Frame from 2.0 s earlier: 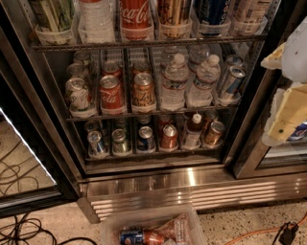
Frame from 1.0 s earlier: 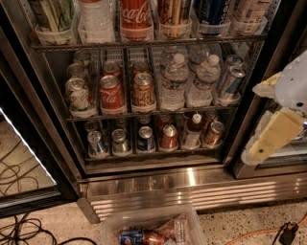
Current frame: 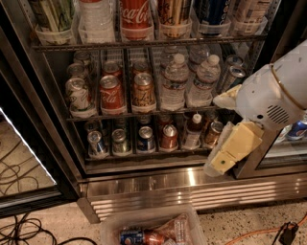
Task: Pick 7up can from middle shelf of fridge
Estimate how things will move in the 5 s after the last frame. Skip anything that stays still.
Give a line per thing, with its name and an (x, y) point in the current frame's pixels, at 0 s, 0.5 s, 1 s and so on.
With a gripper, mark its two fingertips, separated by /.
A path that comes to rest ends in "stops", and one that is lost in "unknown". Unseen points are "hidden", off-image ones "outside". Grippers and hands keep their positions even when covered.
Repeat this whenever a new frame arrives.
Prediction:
robot gripper: (213, 100)/(207, 172) (202, 106)/(190, 177) (173, 122)/(151, 195) (153, 118)/(124, 189) (133, 115)/(98, 184) (113, 114)/(76, 180) (94, 115)/(52, 177) (80, 119)/(30, 183) (78, 117)/(24, 178) (81, 115)/(26, 171) (82, 115)/(27, 171)

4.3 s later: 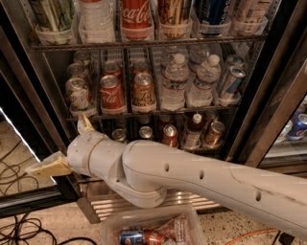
robot gripper: (81, 114)/(26, 171) (82, 115)/(27, 171) (90, 113)/(36, 166) (97, 108)/(46, 159) (97, 101)/(49, 150) (96, 100)/(47, 148) (95, 98)/(45, 146) (95, 97)/(43, 145) (95, 99)/(40, 144) (94, 104)/(36, 143) (86, 109)/(36, 143)

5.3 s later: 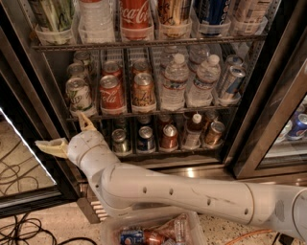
robot gripper: (79, 112)/(36, 143) (86, 113)/(50, 132) (96, 111)/(62, 127) (103, 106)/(70, 121) (105, 102)/(75, 116) (101, 97)/(70, 110) (96, 94)/(65, 108) (95, 95)/(66, 108) (95, 95)/(66, 108) (96, 91)/(66, 104) (93, 85)/(64, 99)

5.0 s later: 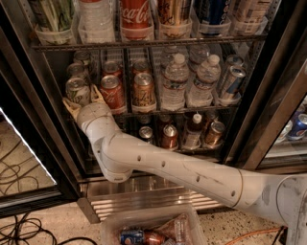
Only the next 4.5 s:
white and green 7up can: (79, 95) (79, 95) (80, 95) (80, 95) (80, 94) (79, 91) (80, 88) (80, 88) (78, 100) (77, 111)
white and green soda can: (79, 77) (79, 77) (79, 77) (80, 77) (80, 77) (80, 77) (80, 79) hidden hidden (78, 93)
green soda can: (84, 63) (84, 63) (84, 63) (84, 63) (84, 63) (85, 64) (85, 65) (83, 73) (82, 76) (82, 76)
robot gripper: (93, 85)/(64, 99) (92, 85)/(64, 98) (92, 86)/(65, 98) (92, 86)/(65, 99) (91, 84)/(65, 98) (91, 82)/(64, 96) (92, 79)/(65, 94) (92, 78)/(64, 96) (93, 90)/(61, 108) (93, 101)/(59, 120)

